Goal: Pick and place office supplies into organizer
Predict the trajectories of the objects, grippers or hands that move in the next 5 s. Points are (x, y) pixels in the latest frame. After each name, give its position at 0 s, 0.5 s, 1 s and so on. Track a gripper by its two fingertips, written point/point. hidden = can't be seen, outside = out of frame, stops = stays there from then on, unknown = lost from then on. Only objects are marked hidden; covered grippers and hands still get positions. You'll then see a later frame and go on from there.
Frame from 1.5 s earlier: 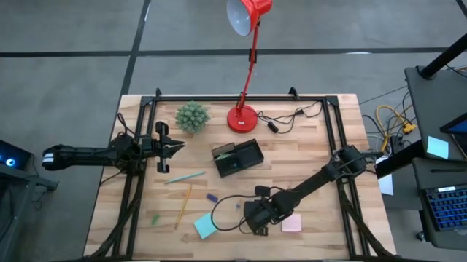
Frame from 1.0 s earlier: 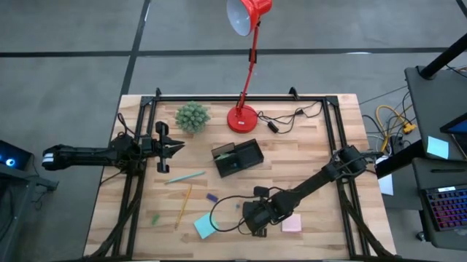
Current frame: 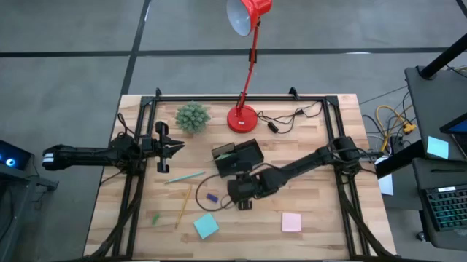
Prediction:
robot's right gripper: (235, 185)/(235, 183) (233, 172)/(233, 170) (233, 168)/(233, 167) (233, 167)/(233, 166) (233, 168)/(233, 164) (233, 170)/(233, 163) (230, 177)/(230, 171) (250, 202)/(250, 197) (285, 228)/(285, 224) (292, 236)/(293, 231) (289, 240)/(290, 230)

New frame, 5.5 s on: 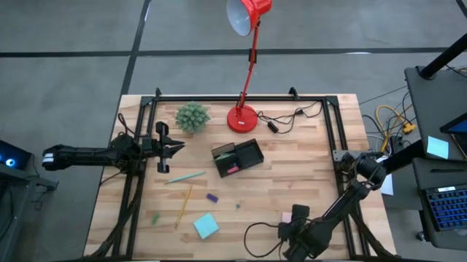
pink sticky note pad: (291, 222) (291, 222) (289, 223) (289, 222) (286, 220) (275, 210) (264, 190) (255, 166) (251, 153) stops
robot's right gripper: (292, 234)/(293, 223) (293, 232)/(293, 223) (290, 234)/(290, 231) (289, 235)/(289, 235) (287, 229)/(287, 229) (280, 218)/(280, 218) (268, 197)/(268, 197) (260, 169)/(260, 169) (253, 155)/(253, 155) stops

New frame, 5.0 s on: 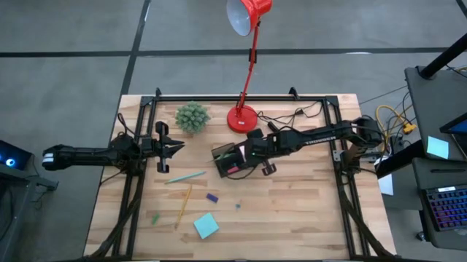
robot's left gripper: (185, 143)/(185, 144) (185, 143)/(185, 144) (185, 143)/(185, 144) (185, 143)/(185, 144) (185, 143)/(185, 145) (185, 143)/(185, 144) (185, 143)/(185, 144) (185, 143)/(185, 144) (189, 144)/(189, 150) (192, 151)/(190, 158) (194, 162)/(194, 168)
robot's right gripper: (253, 154)/(253, 154) (253, 155)/(253, 155) (252, 156)/(251, 154) (255, 157)/(255, 154) (267, 174)/(267, 172) (280, 152)/(280, 150) (290, 147)/(291, 144) (293, 143)/(293, 141) (293, 143)/(294, 140) stops

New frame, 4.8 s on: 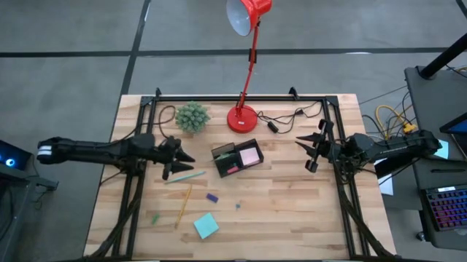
teal pen: (185, 177) (185, 177) (185, 177) (185, 177) (185, 177) (185, 177) (184, 177) (182, 177) (184, 178) (192, 182) (201, 189)
robot's left gripper: (195, 160)/(193, 166) (196, 168)/(197, 174) (192, 173)/(194, 180) (189, 174)/(191, 181) (188, 174)/(190, 180) (188, 174)/(189, 176) (188, 177)/(188, 177) (187, 176)/(187, 176) (186, 179)/(186, 179) (199, 186)/(199, 186) (215, 191)/(215, 191)

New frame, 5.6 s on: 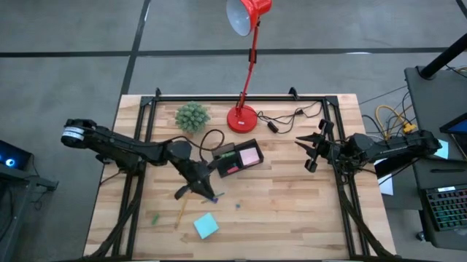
teal pen: (212, 198) (207, 200) (205, 199) (209, 194) (218, 181) (226, 169) (230, 151) (232, 146) (234, 145) (234, 145) (232, 152)
robot's left gripper: (213, 197)/(213, 197) (205, 197)/(205, 198) (203, 196)/(203, 197) (203, 196)/(203, 196) (207, 192)/(207, 193) (225, 169)/(224, 170) (227, 148)/(227, 148) (234, 142)/(234, 142) (237, 140)/(237, 140) stops

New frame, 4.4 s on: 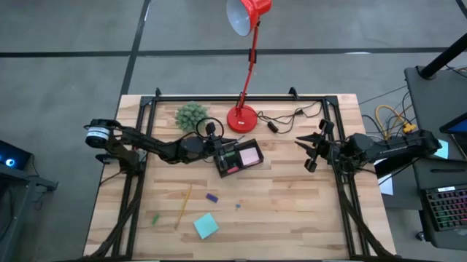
robot's left gripper: (237, 138)/(237, 139) (235, 137)/(237, 142) (234, 133)/(236, 139) (224, 166)/(220, 173) (200, 193)/(193, 197) (199, 195)/(192, 198) (206, 194)/(199, 197) (220, 194)/(218, 196) (214, 200)/(215, 202) (191, 199)/(195, 201) (186, 200)/(191, 201)

